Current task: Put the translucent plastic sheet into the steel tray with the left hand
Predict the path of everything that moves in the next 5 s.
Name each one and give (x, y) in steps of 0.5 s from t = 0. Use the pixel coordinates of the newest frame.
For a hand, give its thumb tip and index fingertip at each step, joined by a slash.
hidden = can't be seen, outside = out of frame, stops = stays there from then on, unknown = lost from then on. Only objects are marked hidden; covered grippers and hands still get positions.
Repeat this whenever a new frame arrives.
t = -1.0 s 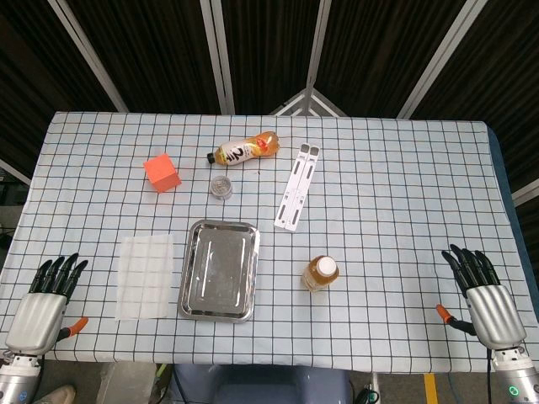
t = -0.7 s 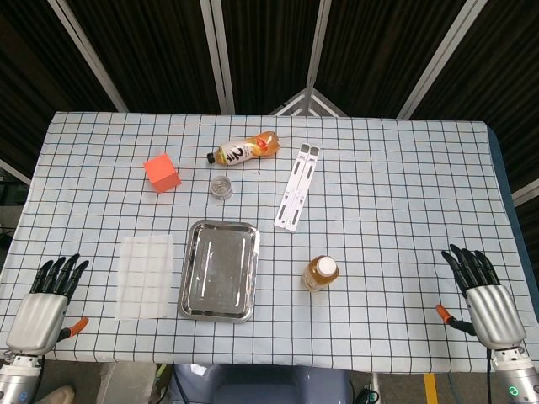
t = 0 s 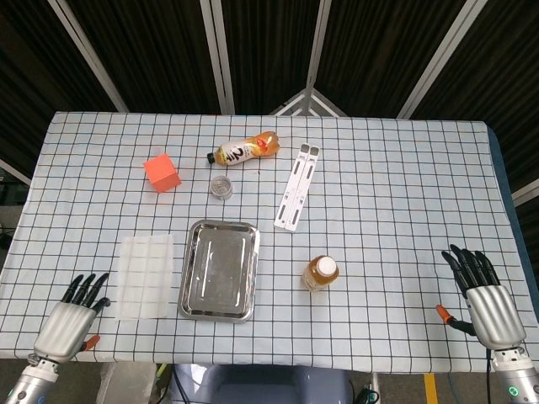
translucent plastic sheet: (145, 277) (145, 277) (146, 276) (147, 274) (150, 270) (152, 262) (157, 246) (186, 247) (225, 271) (219, 270) (226, 271)
left robot hand: (99, 336)/(109, 304) (113, 326)/(122, 302) (118, 319)/(126, 297) (121, 309)/(128, 296) (127, 306)/(131, 295) (129, 295)/(130, 291) (132, 262)/(132, 260) (161, 251)/(162, 248) (200, 287)/(202, 285) (186, 288)/(190, 284) (177, 297)/(202, 258)

